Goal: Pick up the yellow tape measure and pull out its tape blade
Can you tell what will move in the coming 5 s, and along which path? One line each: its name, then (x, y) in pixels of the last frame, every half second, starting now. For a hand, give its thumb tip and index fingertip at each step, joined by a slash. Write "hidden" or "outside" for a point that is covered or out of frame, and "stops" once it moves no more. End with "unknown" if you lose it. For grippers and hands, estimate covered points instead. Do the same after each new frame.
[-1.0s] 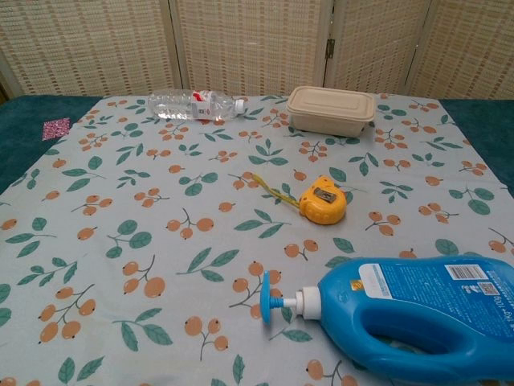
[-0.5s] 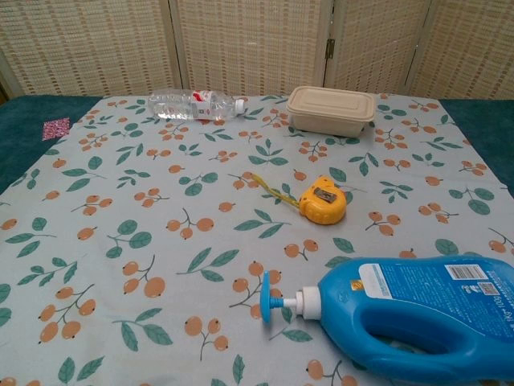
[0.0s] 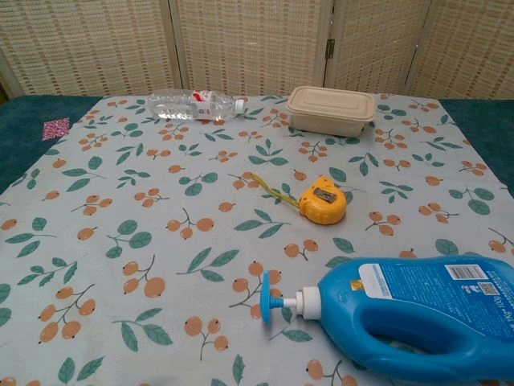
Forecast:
yellow tape measure: (323, 202) (323, 202) (323, 202) (311, 205) (306, 209) (306, 209) (306, 209) (316, 202) stops
right robot hand: outside (422, 152)/(385, 132) (374, 168)/(347, 153) (314, 186)/(293, 168) (285, 192)/(263, 172) (291, 217)/(285, 165) (295, 219)/(292, 169) (322, 217)/(313, 166) (316, 218)/(302, 168) (324, 220)/(305, 181) (326, 216)/(303, 179)

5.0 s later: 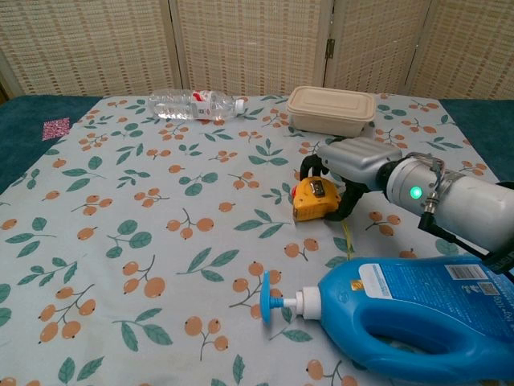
yellow tape measure: (316, 199) (289, 162) (252, 135) (227, 126) (216, 135) (215, 140) (214, 144) (214, 142) (218, 135) (251, 131) (331, 137)
left robot hand: outside (14, 76)/(36, 0) (104, 121)/(130, 42) (176, 129)/(202, 45) (206, 133)/(230, 50) (202, 133)/(223, 54) (195, 129)/(216, 67) (187, 113)/(204, 95) (180, 104)/(186, 101) (139, 68)/(145, 65) (71, 43)/(80, 41)
right robot hand: (326, 216)/(303, 179) (294, 184)/(282, 140) (251, 159)/(250, 115) (224, 150)/(229, 106) (212, 158)/(218, 111) (211, 164)/(217, 117) (212, 167)/(217, 121) (213, 166)/(218, 119) (217, 158)/(222, 113) (252, 153)/(255, 109) (334, 158)/(331, 115)

